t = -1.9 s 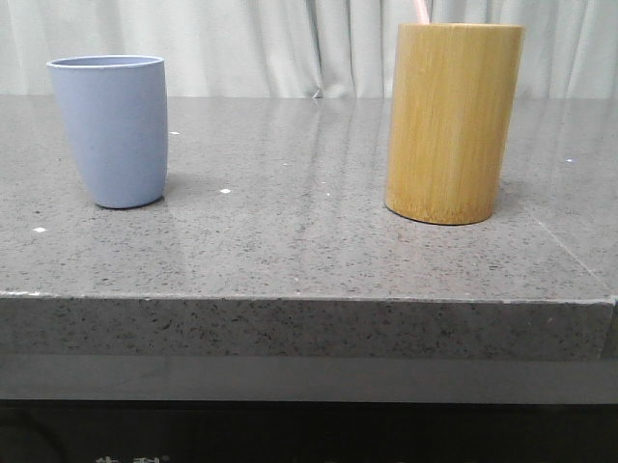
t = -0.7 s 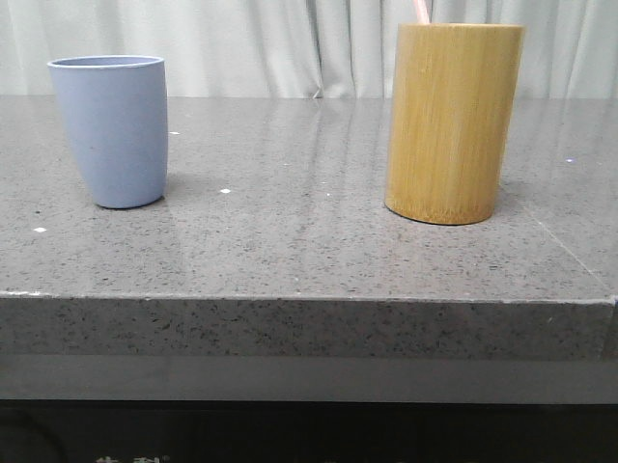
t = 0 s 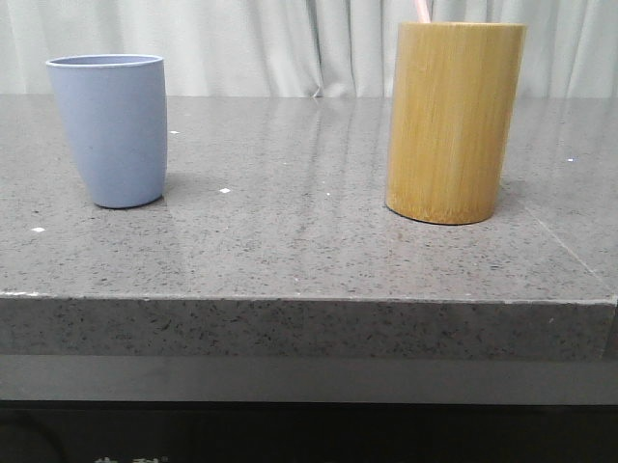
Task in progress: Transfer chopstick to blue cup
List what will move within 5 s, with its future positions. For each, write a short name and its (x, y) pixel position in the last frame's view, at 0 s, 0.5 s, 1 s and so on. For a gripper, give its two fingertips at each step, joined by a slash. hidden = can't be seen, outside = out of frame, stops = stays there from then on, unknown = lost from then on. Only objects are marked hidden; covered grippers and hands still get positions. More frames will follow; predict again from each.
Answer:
blue cup: (114, 130) (114, 130) (114, 130) (114, 130) (114, 130) (114, 130) (114, 130) (134, 113) (213, 65) (269, 115) (302, 135)
black gripper: outside outside outside outside outside (133, 104)/(205, 104) (132, 133)/(198, 136) (174, 109)/(193, 113) (253, 56)/(271, 58) (306, 99)/(324, 101) (314, 112)/(355, 113)

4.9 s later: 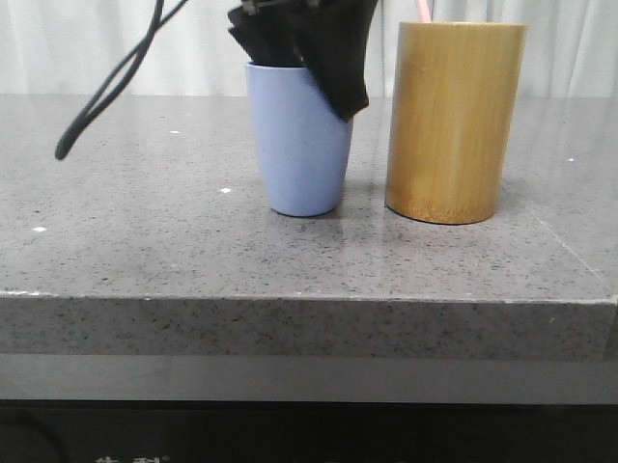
pink chopstick: (434, 66) (434, 66) (434, 66) (434, 66) (434, 66) (434, 66) (434, 66) (453, 31) hidden (304, 29) (295, 46)

